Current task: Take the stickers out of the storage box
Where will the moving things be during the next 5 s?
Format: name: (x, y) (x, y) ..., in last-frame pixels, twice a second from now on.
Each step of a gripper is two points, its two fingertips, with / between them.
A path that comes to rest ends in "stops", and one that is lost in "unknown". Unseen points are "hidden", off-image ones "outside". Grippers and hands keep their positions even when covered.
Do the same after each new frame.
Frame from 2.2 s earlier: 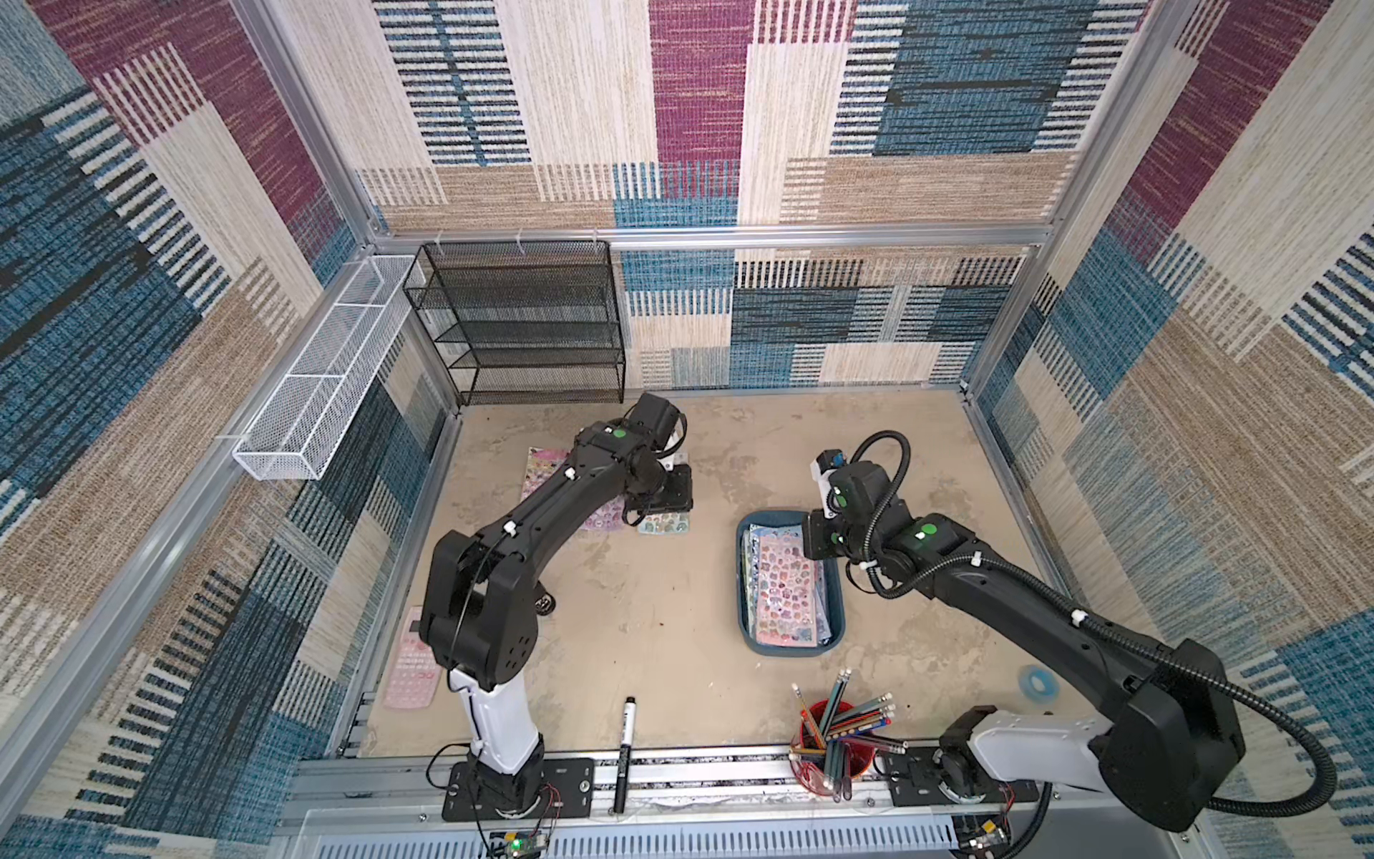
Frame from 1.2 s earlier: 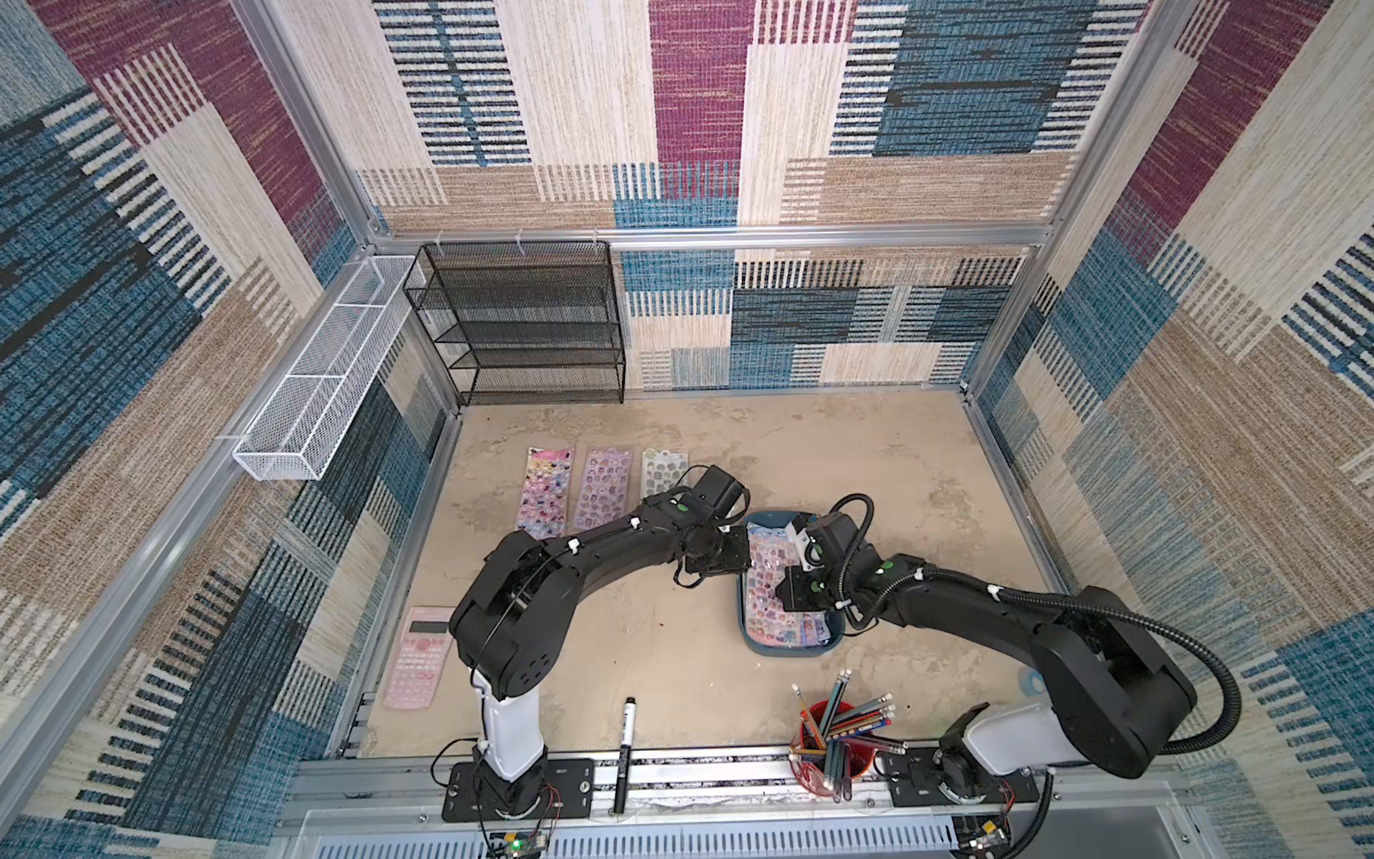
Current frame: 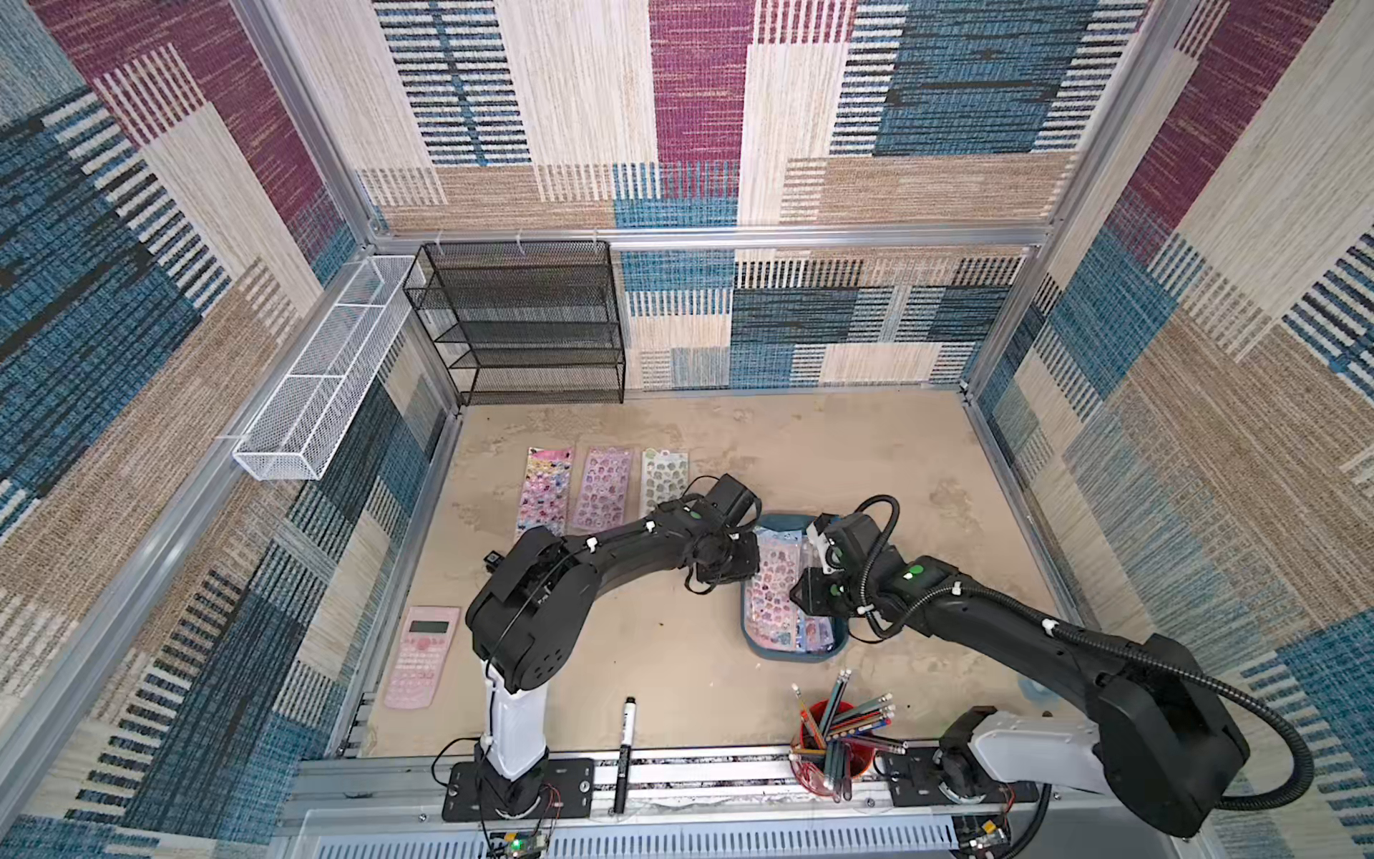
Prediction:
pink sticker sheet: (779, 588) (778, 587) (779, 567) (783, 517) (788, 468) (764, 460) (765, 454) (754, 462) (734, 482) (732, 492) (735, 496)
robot's left gripper: (746, 573)/(753, 572) (747, 574)/(754, 573) (743, 578)/(761, 574) (749, 552)/(771, 546) (729, 497)/(752, 492) (730, 457)/(755, 454) (745, 453)/(746, 453) (727, 457)/(728, 457) (719, 474)/(720, 474) (723, 484)/(724, 484) (725, 491)/(726, 491)
robot's right gripper: (790, 596)/(802, 596) (774, 604)/(793, 607) (790, 589)/(791, 589) (812, 551)/(813, 551) (802, 486)/(803, 486) (776, 479)/(776, 478) (774, 477)/(780, 474) (796, 480)/(808, 479) (812, 502)/(815, 502) (813, 518)/(815, 518) (811, 525)/(814, 525)

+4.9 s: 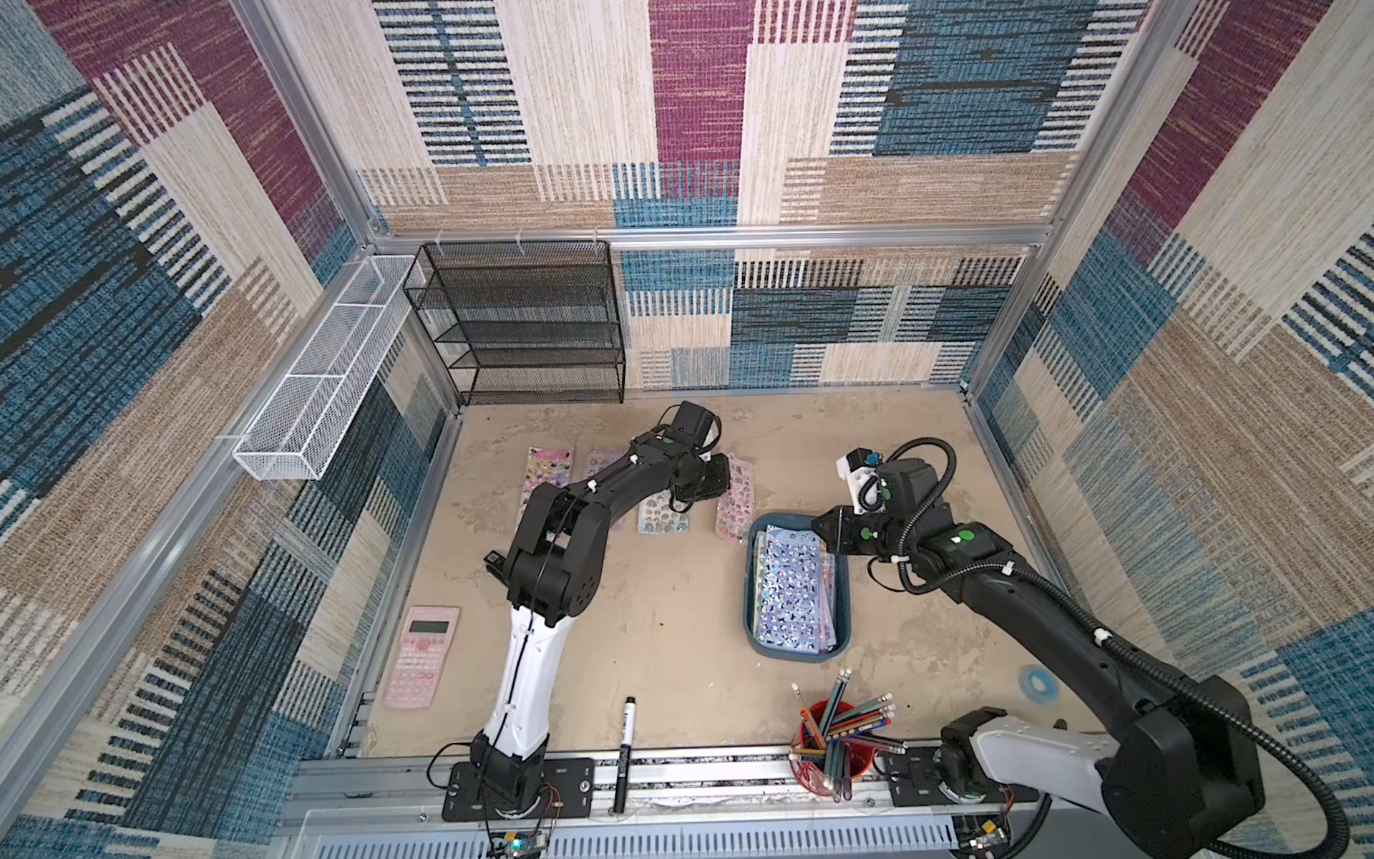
robot's left gripper: (724, 489)/(725, 489) (725, 489)/(726, 488) (722, 484)/(725, 483) (714, 473)/(725, 470) (703, 488)/(720, 484) (710, 543)/(734, 541) (727, 581)/(752, 579) (737, 549)/(759, 548) (751, 566)/(773, 566) (765, 570)/(766, 569) (770, 548)/(772, 548)
robot's right gripper: (811, 525)/(814, 525) (812, 528)/(816, 528) (812, 529)/(817, 529) (815, 528)/(821, 529) (808, 561)/(818, 560) (800, 580)/(813, 579) (780, 595)/(789, 595) (774, 592)/(782, 592) (776, 592)/(784, 592) (781, 595)/(789, 595) (802, 562)/(821, 563)

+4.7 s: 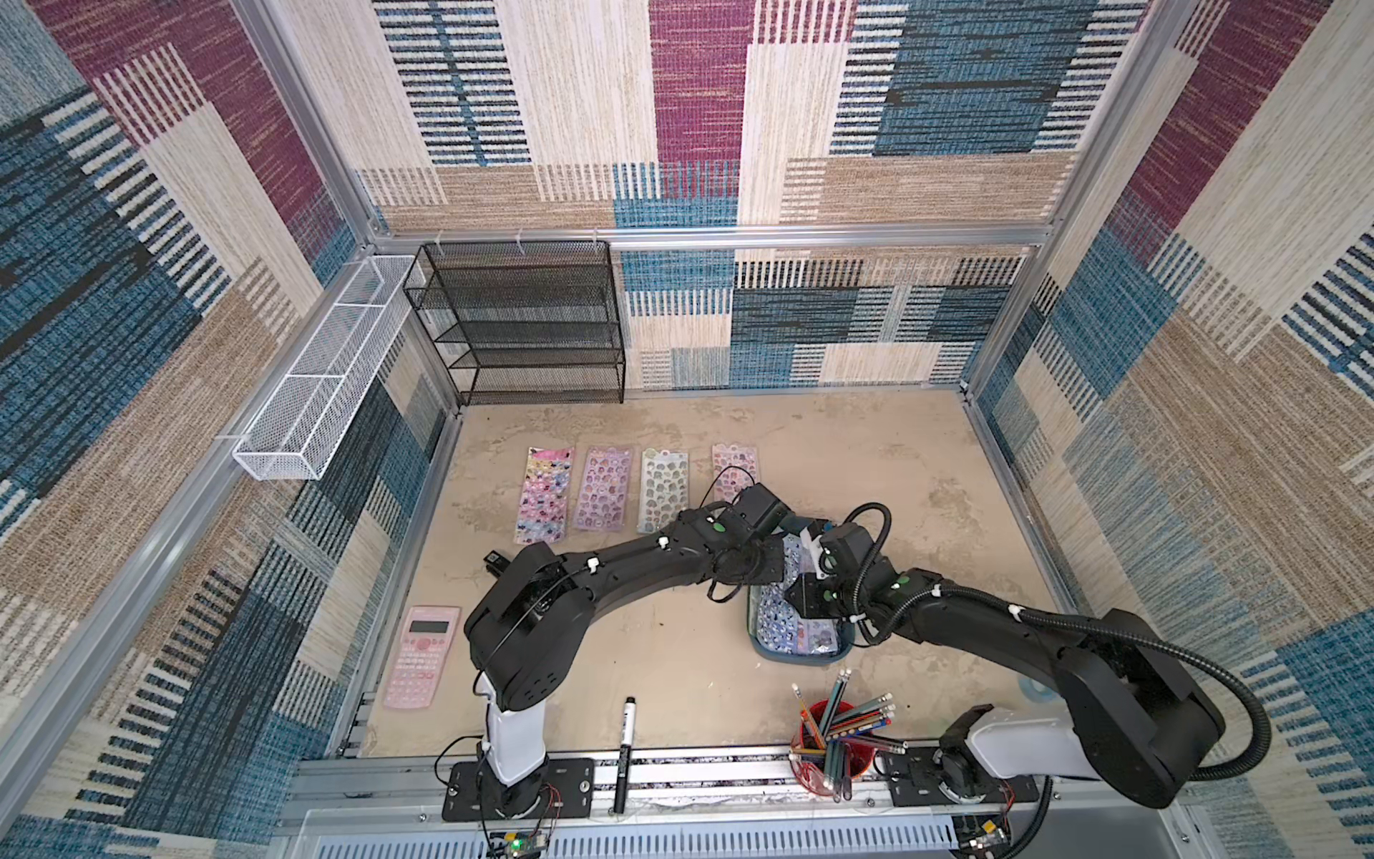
blue storage box: (801, 588) (801, 588) (801, 588) (801, 588) (801, 588) (801, 588) (801, 588) (801, 588) (800, 591) (779, 600) (750, 606)
blue sticker sheet: (786, 591) (777, 556) (769, 522) (781, 481) (801, 456) (815, 463) (817, 470) (824, 457) (827, 447) (824, 448) (821, 457)
green sticker sheet: hidden hidden (788, 593) (788, 593) (788, 593) (788, 593) (788, 593) (788, 593) (787, 594) (768, 603) (739, 610)
robot's left gripper: (768, 568)/(769, 568) (766, 529)/(767, 529) (748, 503)/(749, 502) (722, 495)/(745, 486) (672, 503)/(701, 497) (674, 525)/(704, 520) (699, 542)/(728, 538) (731, 554)/(761, 553) (750, 568)/(767, 568) (736, 582)/(739, 582) (687, 596)/(691, 596)
robot's right gripper: (787, 597)/(796, 597) (805, 547)/(827, 548) (780, 545)/(784, 544) (786, 518)/(787, 518) (823, 475)/(823, 475) (829, 486)/(830, 486) (827, 495)/(828, 496) (840, 474)/(840, 474) (838, 466)/(839, 466) (837, 465)/(837, 465) (829, 484)/(830, 484)

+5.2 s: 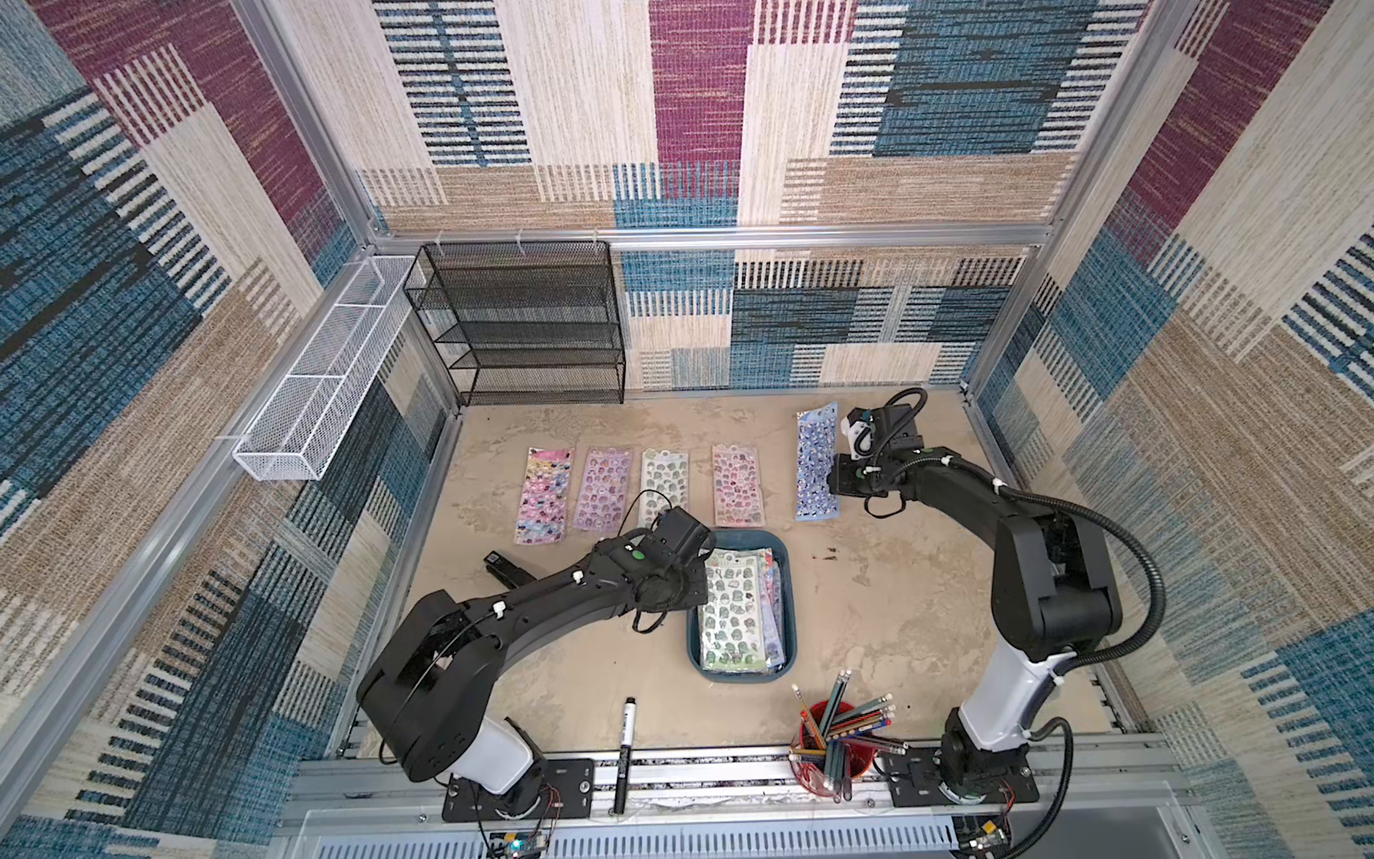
robot's left gripper: (689, 592)/(692, 592) (676, 575)/(692, 572) (588, 536)/(615, 523) (583, 543)/(611, 531) (626, 571)/(654, 562) (667, 601)/(694, 595) (696, 594)/(710, 591) (700, 591)/(706, 590) (693, 584)/(715, 579) (688, 581)/(704, 577) (708, 582)/(709, 582)
robot's right gripper: (829, 478)/(830, 478) (827, 485)/(827, 485) (822, 483)/(837, 482) (831, 465)/(853, 465) (773, 525)/(773, 525) (765, 612)/(765, 612) (745, 612)/(746, 611) (743, 585)/(744, 585) (727, 614)/(728, 614) stops

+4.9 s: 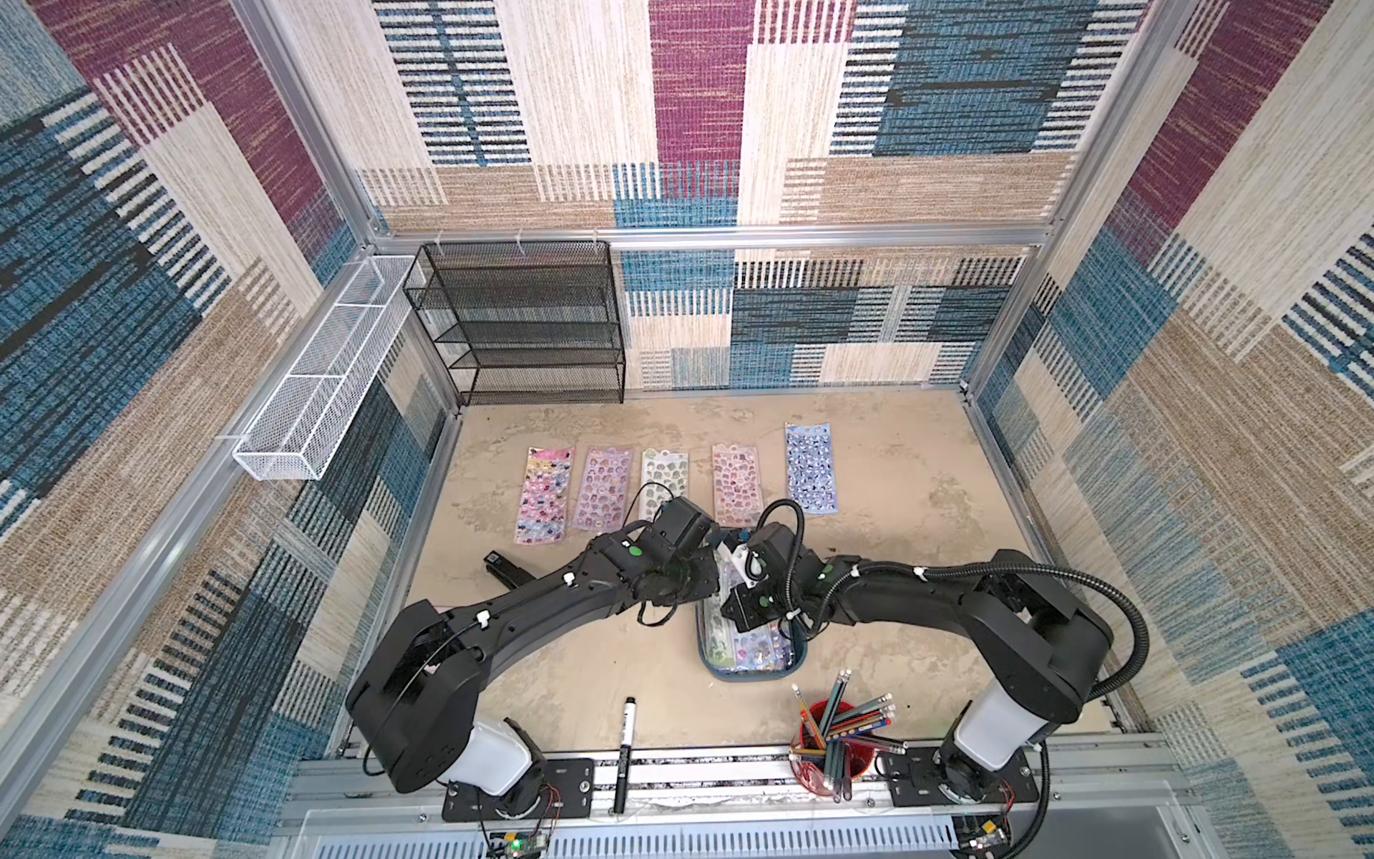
green sticker sheet: (726, 601) (726, 576) (709, 541) (700, 511) (704, 506) (709, 500) (743, 482) (796, 454) (854, 429) (871, 444) (873, 450)
robot's left gripper: (704, 583)/(712, 581) (710, 558)/(711, 558) (689, 523)/(689, 523) (678, 501)/(678, 501) (680, 490)/(681, 490) (684, 492)/(685, 492) (670, 492)/(692, 489) (643, 516)/(671, 513) (647, 540)/(673, 536) stops
robot's right gripper: (723, 613)/(724, 613) (734, 584)/(735, 584) (755, 528)/(771, 524) (745, 519)/(774, 503) (738, 522)/(743, 515) (728, 519)/(728, 518) (729, 500)/(729, 500) (783, 465)/(784, 465) (865, 444)/(866, 444) (881, 453)/(881, 453) (883, 439)/(884, 439)

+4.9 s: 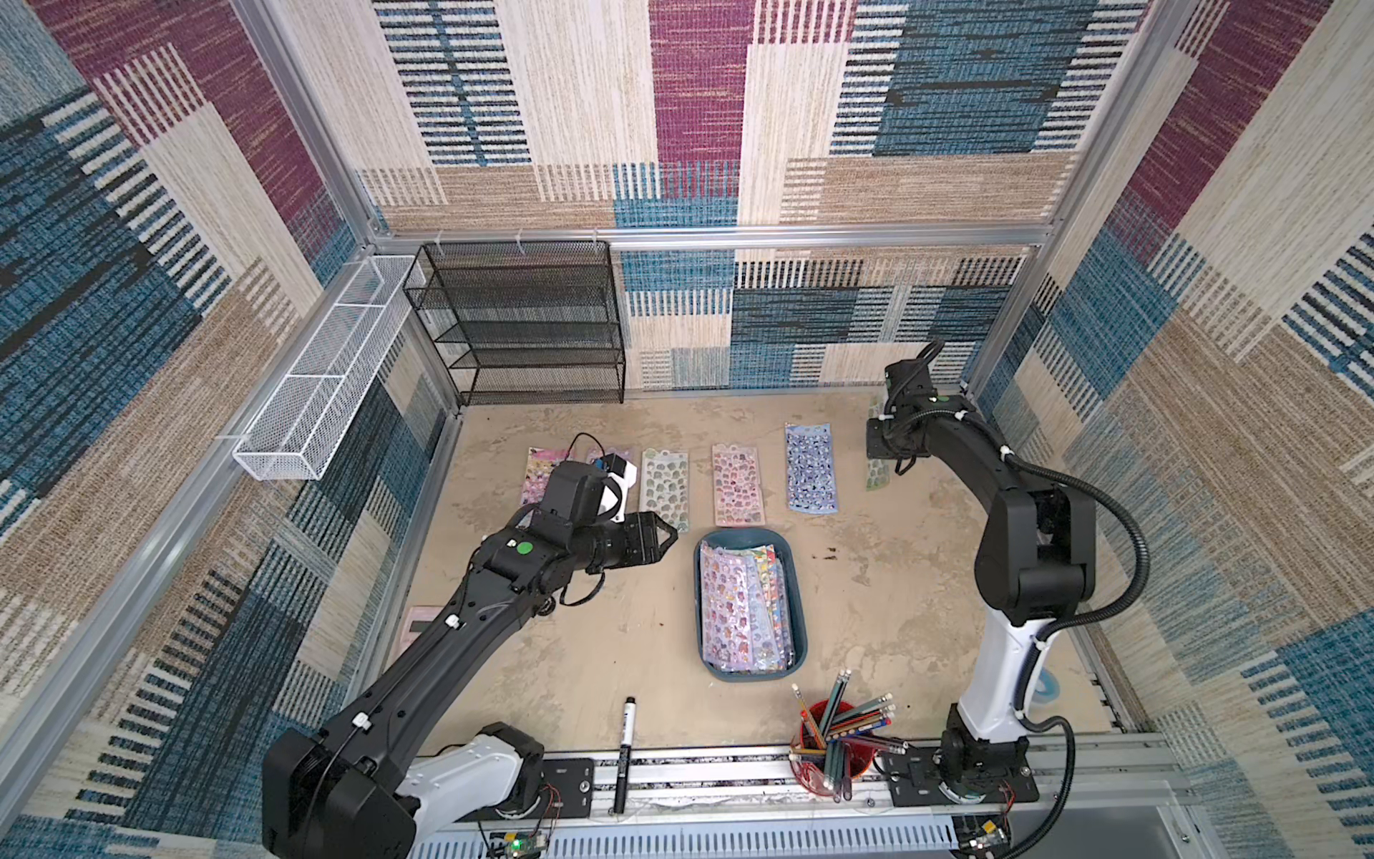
green sticker sheet: (878, 449) (854, 454) (838, 462) (848, 459) (857, 466) (859, 470) (859, 470) hidden (859, 470) stops
robot's left gripper: (650, 539)/(676, 535) (651, 541)/(677, 537) (654, 540)/(680, 535) (655, 543)/(680, 538) (659, 541)/(684, 536) (663, 538)/(687, 533) (659, 532)/(683, 528) (671, 575)/(698, 575) (677, 589)/(705, 589) (684, 580)/(710, 579) (693, 579)/(713, 578)
robot's right gripper: (886, 446)/(887, 446) (859, 451)/(860, 451) (845, 467)/(845, 467) (864, 452)/(864, 452) (870, 474)/(870, 474) (871, 479)/(896, 474) (880, 443)/(914, 442) (810, 471)/(842, 465) (764, 579)/(766, 578) (753, 585)/(754, 585) (754, 584)/(755, 583)

